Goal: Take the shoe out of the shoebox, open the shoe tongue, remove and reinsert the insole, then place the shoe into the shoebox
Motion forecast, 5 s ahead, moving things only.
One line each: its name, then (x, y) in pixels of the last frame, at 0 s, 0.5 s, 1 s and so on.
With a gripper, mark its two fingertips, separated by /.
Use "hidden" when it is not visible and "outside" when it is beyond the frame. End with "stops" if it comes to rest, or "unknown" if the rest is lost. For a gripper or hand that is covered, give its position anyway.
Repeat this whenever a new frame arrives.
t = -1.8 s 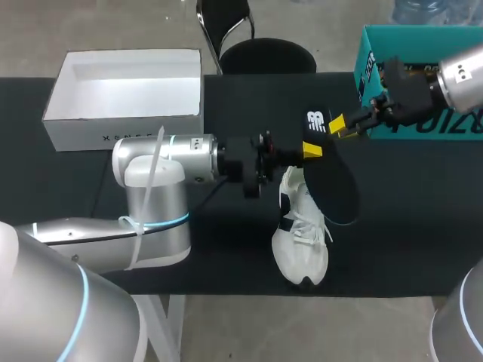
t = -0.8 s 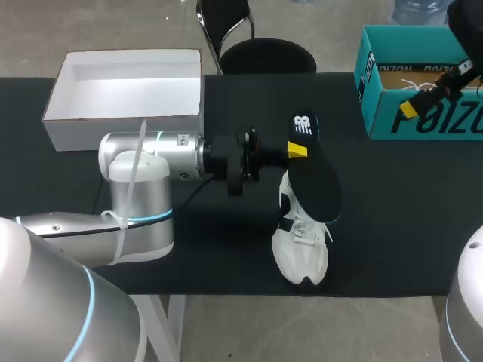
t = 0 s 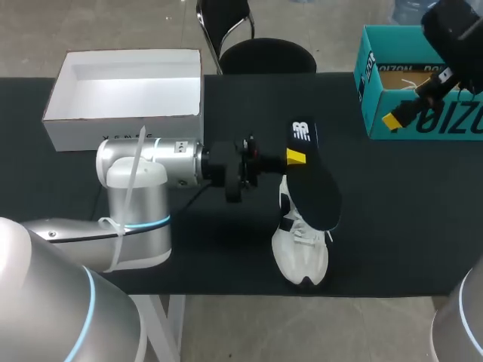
black and blue insole: (312, 178) (311, 178) (310, 178) (311, 169) (310, 162) (310, 151) (309, 138) (308, 121) (304, 116) (301, 111) (299, 113)
robot's left gripper: (305, 161)/(305, 163) (304, 162)/(304, 163) (304, 161)/(304, 162) (303, 157)/(303, 159) (303, 146)/(303, 148) (305, 149)/(305, 151) (303, 143)/(303, 145) (303, 135)/(303, 137) (300, 121)/(300, 122) stops
robot's right gripper: (389, 124)/(416, 98) (380, 124)/(407, 99) stops

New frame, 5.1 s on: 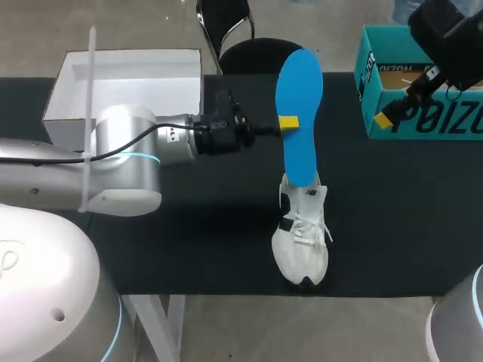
black and blue insole: (299, 114) (301, 114) (301, 114) (301, 114) (301, 114) (301, 114) (290, 102) (291, 97) (300, 102) (306, 119) (306, 124)
robot's left gripper: (298, 123)/(298, 122) (299, 122)/(299, 121) (299, 122)/(299, 121) (299, 122)/(299, 121) (299, 122)/(299, 121) (299, 122)/(299, 121) (286, 116)/(286, 117) (285, 115)/(285, 116) (293, 117)/(293, 119) (301, 122)/(300, 125) (305, 122)/(304, 125)
robot's right gripper: (380, 124)/(407, 99) (380, 124)/(407, 99) (380, 124)/(407, 99) (379, 118)/(405, 94) (377, 114)/(398, 88) (389, 116)/(412, 90) stops

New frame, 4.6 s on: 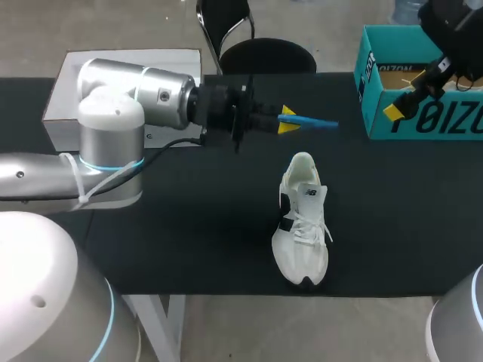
black and blue insole: (306, 123) (306, 124) (305, 125) (304, 126) (298, 135) (301, 132) stops
robot's left gripper: (300, 123)/(300, 125) (306, 122)/(305, 124) (308, 120)/(307, 122) (303, 110)/(302, 111) (296, 118)/(295, 119) (300, 117)/(299, 118) stops
robot's right gripper: (389, 116)/(412, 91) (389, 116)/(412, 91) (389, 116)/(412, 91) (389, 116)/(412, 91) (389, 116)/(412, 91) (389, 116)/(412, 91) (389, 116)/(412, 91) (387, 124)/(407, 105) (365, 133)/(375, 123) (334, 144)/(342, 137) (318, 142)/(326, 135)

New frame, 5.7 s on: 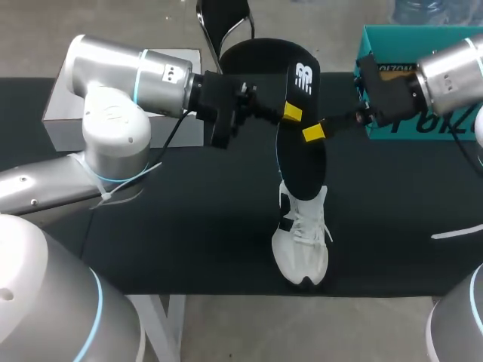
black and blue insole: (301, 132) (300, 128) (301, 125) (306, 123) (312, 119) (312, 109) (314, 103) (317, 88) (320, 98) (311, 111) (305, 127)
robot's left gripper: (300, 117)/(299, 118) (300, 117)/(299, 118) (302, 115)/(297, 121) (304, 110)/(290, 128) (258, 119)/(239, 145) (234, 121)/(219, 158) (241, 122)/(224, 158) stops
robot's right gripper: (305, 137)/(309, 132) (305, 134)/(305, 134) (305, 133)/(306, 133) (308, 132)/(308, 131) (316, 127)/(316, 126) (316, 118)/(317, 118) (318, 113)/(318, 113) (321, 98)/(321, 97) (325, 105)/(325, 104) (314, 116)/(315, 116) (309, 132)/(309, 132)

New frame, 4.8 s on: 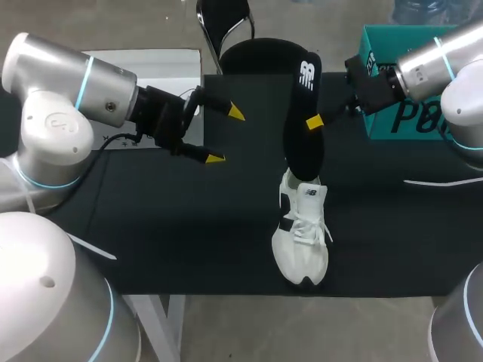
black and blue insole: (304, 120) (306, 137) (299, 155) (299, 174) (301, 180) (302, 183) (303, 187) (303, 191) (303, 197) (302, 203) (301, 210)
robot's right gripper: (308, 126)/(309, 125) (310, 145)/(310, 145) (303, 164)/(303, 164) (304, 184)/(304, 184) (304, 181)/(309, 180) (304, 168)/(310, 166) (305, 170)/(306, 170) (304, 183)/(305, 183) (301, 195)/(302, 195) (301, 180)/(306, 179) (302, 173)/(303, 173)

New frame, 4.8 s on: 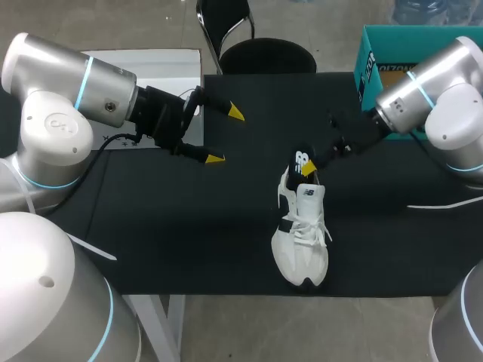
black and blue insole: (302, 207) (301, 214) (300, 221) (301, 222) stops
robot's right gripper: (303, 173)/(305, 172) (302, 179)/(303, 179) (299, 198)/(300, 197) (300, 184)/(307, 183) (300, 171)/(313, 166) (293, 154)/(317, 151) (259, 152)/(294, 148) (277, 167)/(297, 160) (302, 169)/(302, 169) (294, 184)/(295, 184) (292, 175)/(292, 175)

